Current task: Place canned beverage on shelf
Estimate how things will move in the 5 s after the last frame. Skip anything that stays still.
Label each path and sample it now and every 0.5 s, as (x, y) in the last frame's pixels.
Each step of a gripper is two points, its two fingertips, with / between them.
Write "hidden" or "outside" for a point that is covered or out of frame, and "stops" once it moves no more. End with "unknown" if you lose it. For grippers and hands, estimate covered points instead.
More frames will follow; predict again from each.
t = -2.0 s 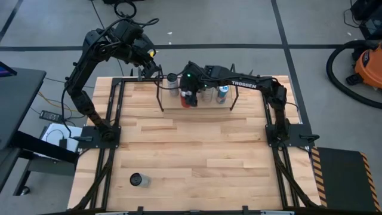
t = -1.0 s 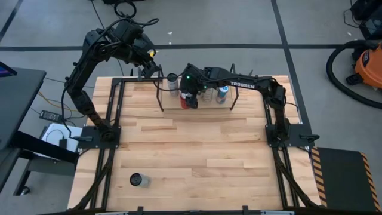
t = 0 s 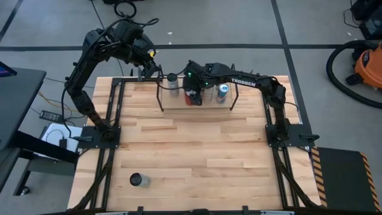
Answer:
robot's left gripper: (153, 60)/(161, 69) (153, 60)/(161, 69) (152, 62)/(159, 72) (159, 73)/(164, 84) (164, 98)/(167, 111) (149, 116)/(151, 131) (135, 136)/(138, 150) (136, 160)/(137, 174) (136, 171)/(137, 186) stops
robot's right gripper: (189, 98)/(190, 87) (188, 98)/(189, 86) (194, 91)/(195, 78) (206, 99)/(207, 85) (208, 112)/(208, 97) (208, 124)/(207, 108) (205, 123)/(207, 108) (204, 121)/(208, 106) stops

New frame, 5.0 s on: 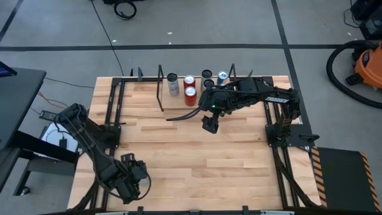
robot's left gripper: (137, 171)/(139, 186) (139, 173)/(139, 187) (142, 171)/(141, 184) (151, 147)/(150, 158) (164, 105)/(164, 116) (171, 89)/(171, 99) stops
robot's right gripper: (202, 121)/(207, 107) (200, 121)/(205, 107) (199, 123)/(204, 109) (200, 123)/(204, 108) (205, 110)/(208, 95) (207, 97)/(211, 83) (209, 92)/(213, 78) stops

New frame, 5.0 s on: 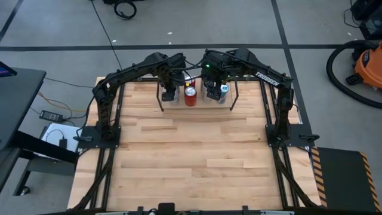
robot's left gripper: (172, 87)/(172, 96) (172, 86)/(172, 97) (172, 86)/(172, 97) (173, 82)/(173, 93) (168, 80)/(169, 91) (161, 80)/(164, 90) (157, 85)/(160, 95) (159, 84)/(162, 94) (161, 81)/(164, 92) (162, 81)/(166, 92) (156, 78)/(160, 89)

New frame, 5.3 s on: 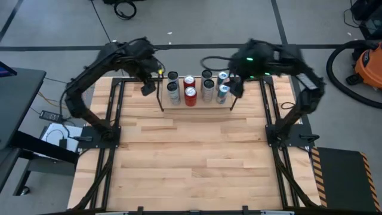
robot's left gripper: (152, 77)/(157, 88) (139, 78)/(142, 92) (138, 94)/(141, 106) (150, 105)/(153, 116) (155, 118)/(156, 130) (156, 127)/(155, 139) stops
robot's right gripper: (222, 85)/(227, 71) (249, 85)/(257, 69) (234, 122)/(236, 106) (228, 150)/(224, 135) (231, 154)/(226, 140) (235, 156)/(229, 143) (235, 157)/(229, 144) (235, 158)/(230, 145) (239, 161)/(232, 149) (237, 159)/(231, 147) (237, 158)/(231, 146)

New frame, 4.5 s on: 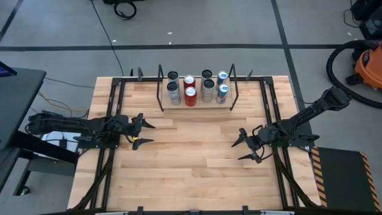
robot's left gripper: (156, 128)/(154, 140) (156, 127)/(154, 139) (155, 125)/(153, 137) (153, 118)/(153, 130) (149, 114)/(149, 127) stops
robot's right gripper: (237, 159)/(231, 147) (237, 158)/(231, 146) (236, 141)/(232, 128) (238, 130)/(236, 116) (243, 123)/(241, 110) (246, 122)/(244, 108) stops

